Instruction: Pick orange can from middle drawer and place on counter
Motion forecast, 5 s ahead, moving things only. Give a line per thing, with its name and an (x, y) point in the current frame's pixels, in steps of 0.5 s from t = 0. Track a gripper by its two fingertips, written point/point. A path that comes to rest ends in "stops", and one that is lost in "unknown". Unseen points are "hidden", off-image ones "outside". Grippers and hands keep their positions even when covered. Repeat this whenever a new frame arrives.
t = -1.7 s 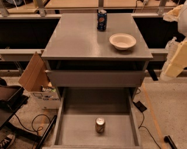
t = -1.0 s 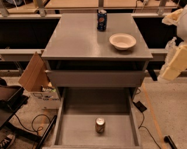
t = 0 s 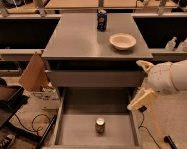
robot gripper with yellow fingers: (137, 62)/(129, 108) (132, 65)/(122, 109) (125, 71)/(116, 113) (118, 80)/(110, 121) (111, 91)/(105, 130) (106, 99)/(102, 136) (104, 101)/(100, 135) (104, 101)/(99, 132) (106, 102)/(100, 132) (102, 108)/(97, 132) (99, 113)/(95, 133)

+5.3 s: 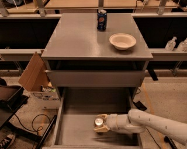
orange soda can: (99, 125) (99, 122) (95, 120) (90, 103) (85, 73) (79, 55) (72, 36) (52, 28) (46, 30) (49, 32) (53, 34)
robot gripper with yellow fingers: (96, 117)/(94, 130) (95, 114)/(93, 126) (91, 111)/(89, 123) (85, 94)/(82, 105) (79, 63)/(75, 75) (71, 45)/(68, 55) (63, 28)/(61, 35) (41, 20)/(39, 25) (37, 20)/(34, 24) (42, 23)/(40, 27) (47, 26)/(45, 30)

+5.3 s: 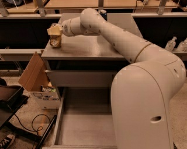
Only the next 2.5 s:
robot gripper with yellow fingers: (51, 27)/(48, 31) (50, 27)/(46, 31) (49, 26)/(45, 31) (52, 25)/(49, 29) (67, 12)/(63, 15) outside

